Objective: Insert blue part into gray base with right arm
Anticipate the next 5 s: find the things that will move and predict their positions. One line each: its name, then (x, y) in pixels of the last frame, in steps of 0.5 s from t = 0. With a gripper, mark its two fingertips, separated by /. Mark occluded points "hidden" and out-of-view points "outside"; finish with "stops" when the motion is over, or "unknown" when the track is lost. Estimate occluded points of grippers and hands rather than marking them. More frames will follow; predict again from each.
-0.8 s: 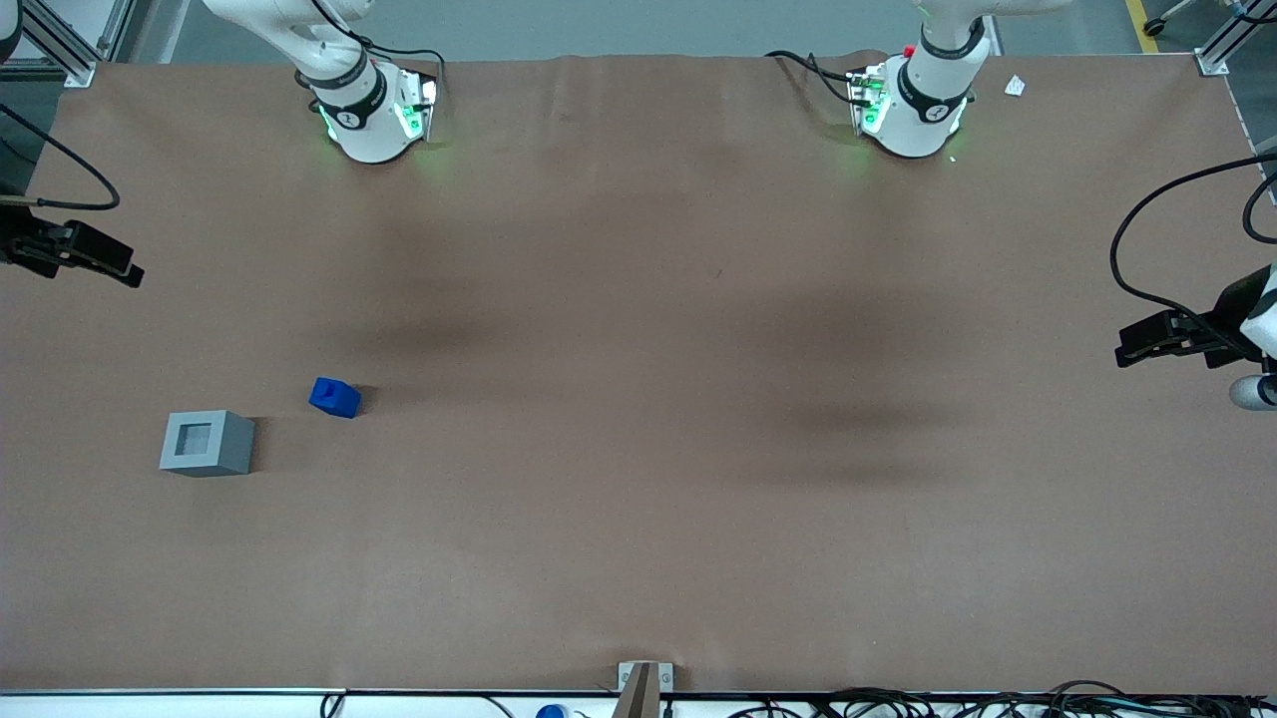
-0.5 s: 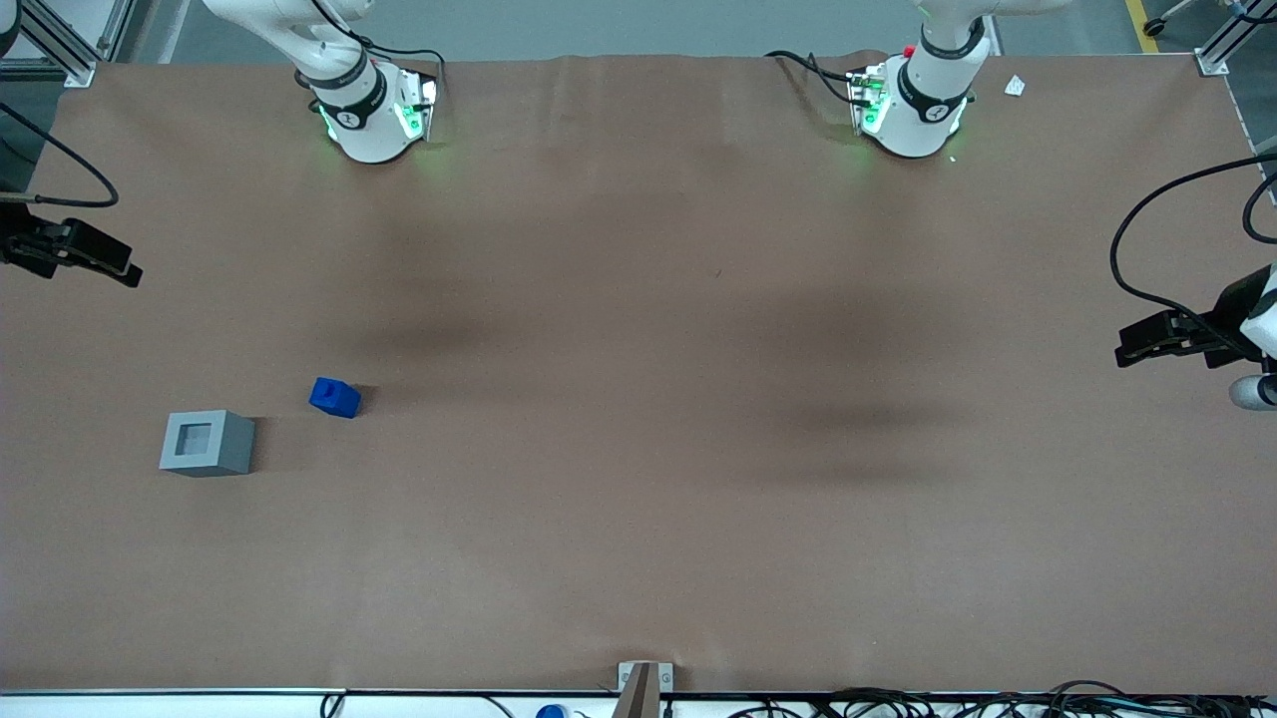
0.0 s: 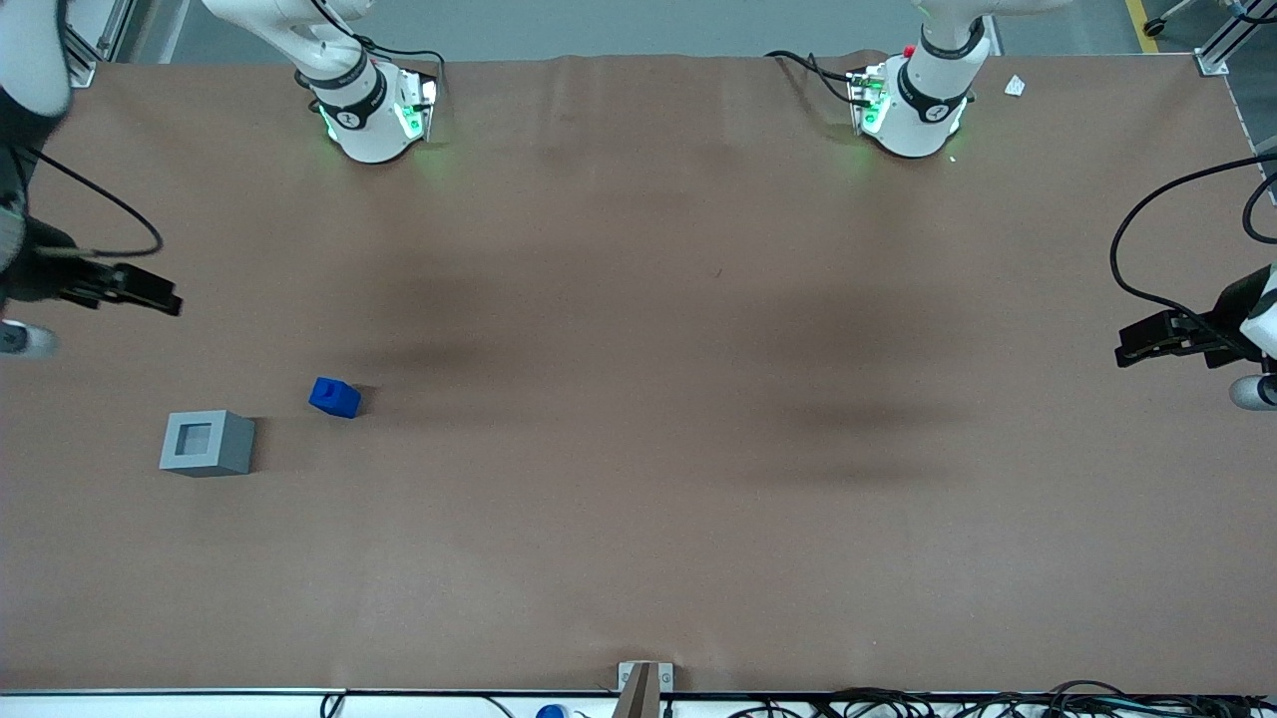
blue block: (335, 397) (335, 397) (335, 397) (335, 397) (337, 399) (339, 399) (294, 389) (213, 394) (188, 407) (175, 422) (175, 431)
gripper: (109, 303)/(181, 309) (206, 354)/(267, 358) (251, 371)/(305, 376) (293, 383)/(340, 389) (307, 390)/(348, 394) (322, 392)/(348, 395) (289, 382)/(318, 385) (167, 389)/(200, 389) (161, 405)/(192, 404) (150, 420)/(181, 419) (151, 427)/(182, 427)

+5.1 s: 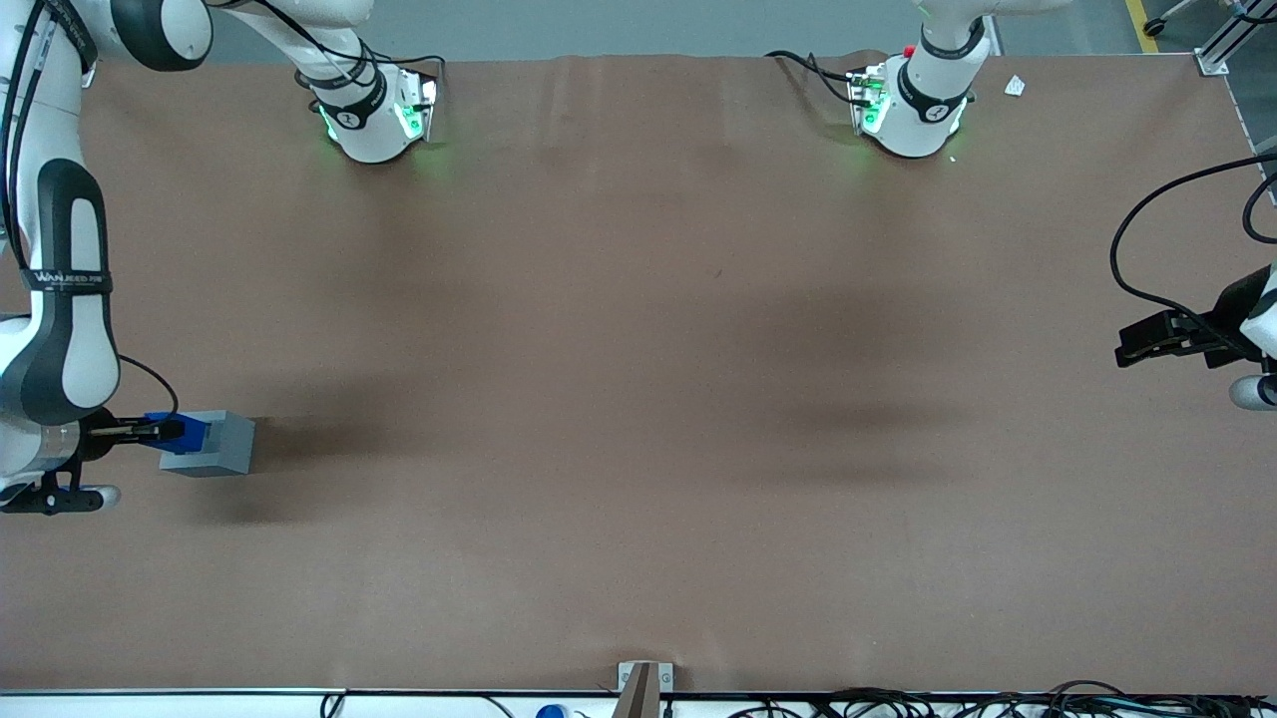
gripper: (153, 429)/(183, 428) (155, 430)/(186, 429) (158, 429)/(188, 428) (158, 428)/(188, 428) (158, 429)/(188, 429) (159, 433)/(189, 433) (160, 433)/(192, 433) (143, 435)/(195, 434) (72, 372)/(131, 372) (30, 305)/(103, 306) (47, 251)/(125, 251)

